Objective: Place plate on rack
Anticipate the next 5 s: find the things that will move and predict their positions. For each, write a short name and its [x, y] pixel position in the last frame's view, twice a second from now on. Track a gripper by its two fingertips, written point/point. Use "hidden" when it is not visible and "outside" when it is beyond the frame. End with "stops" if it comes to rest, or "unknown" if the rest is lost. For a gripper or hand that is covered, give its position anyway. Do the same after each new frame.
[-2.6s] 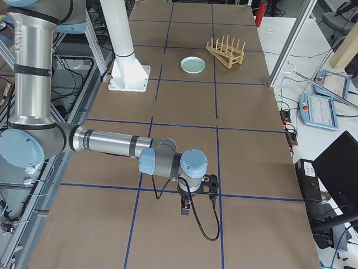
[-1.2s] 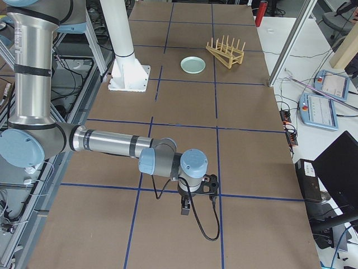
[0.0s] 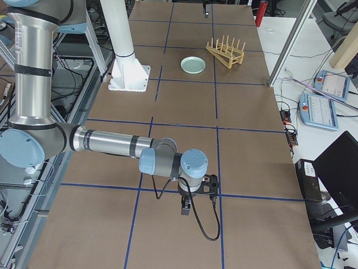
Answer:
pale green plate: [193, 65] [193, 65] [193, 65] [193, 65] [193, 65] [193, 65] [200, 54] [213, 37] [226, 21] [241, 16] [243, 19]
right gripper: [206, 17]/[206, 14] [202, 37]/[202, 33] [199, 56]/[199, 52] [195, 75]/[195, 70] [195, 74]/[195, 71] [195, 74]/[195, 71] [203, 60]/[203, 58] [218, 37]/[217, 35] [232, 16]/[231, 14] [246, 6]/[244, 6] [247, 7]/[246, 8]

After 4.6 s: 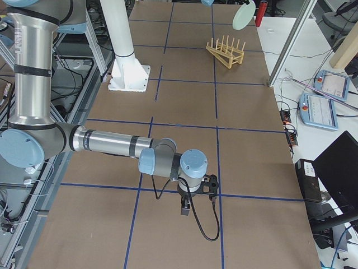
pale green plate: [244, 15] [243, 20] [242, 25] [240, 29] [239, 33] [237, 37] [235, 40] [235, 42] stops
right gripper: [248, 3]/[247, 4] [247, 8]/[246, 9] [245, 13]/[244, 13] [244, 17]/[243, 18] [243, 22]/[241, 22] [241, 26]/[240, 27] [239, 30]/[238, 31] [238, 32]/[236, 34] [239, 32]/[235, 36] [237, 24]/[233, 29] [234, 15]/[231, 20]

